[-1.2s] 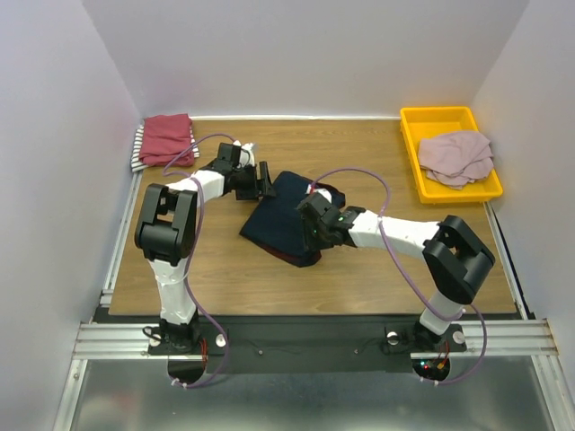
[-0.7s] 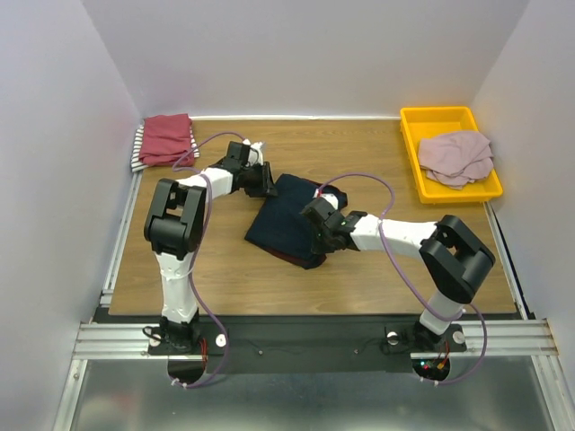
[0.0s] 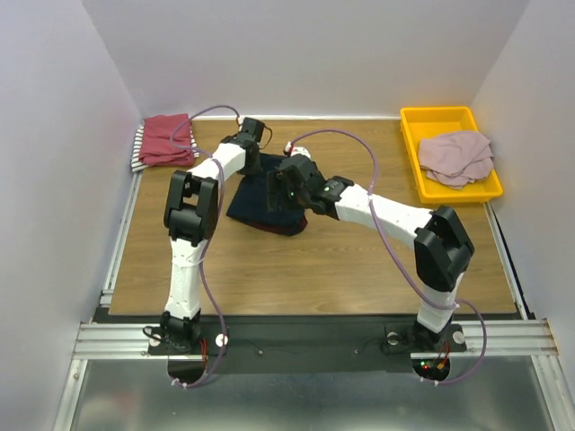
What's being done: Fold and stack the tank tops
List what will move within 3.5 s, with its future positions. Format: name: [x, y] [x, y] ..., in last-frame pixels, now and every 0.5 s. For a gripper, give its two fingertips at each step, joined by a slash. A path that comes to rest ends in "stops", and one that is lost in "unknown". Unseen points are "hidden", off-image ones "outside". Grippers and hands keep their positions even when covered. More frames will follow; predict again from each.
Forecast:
folded navy tank top with maroon trim: [272, 194] [230, 162] [205, 149] [187, 140] [182, 137] [175, 143] stops
robot's left gripper: [248, 173]/[248, 173] [198, 136]/[198, 136] [176, 120]/[176, 120] [157, 110]/[157, 110] [149, 108]/[149, 108] [120, 114]/[143, 104] [157, 109]/[181, 99] [261, 138]/[290, 135]
robot's right gripper: [269, 203]/[293, 201] [269, 202]/[292, 199] [265, 201]/[287, 197] [265, 203]/[287, 199] [265, 204]/[287, 201] [267, 211]/[289, 208] [268, 202]/[291, 199] [302, 182]/[332, 183]

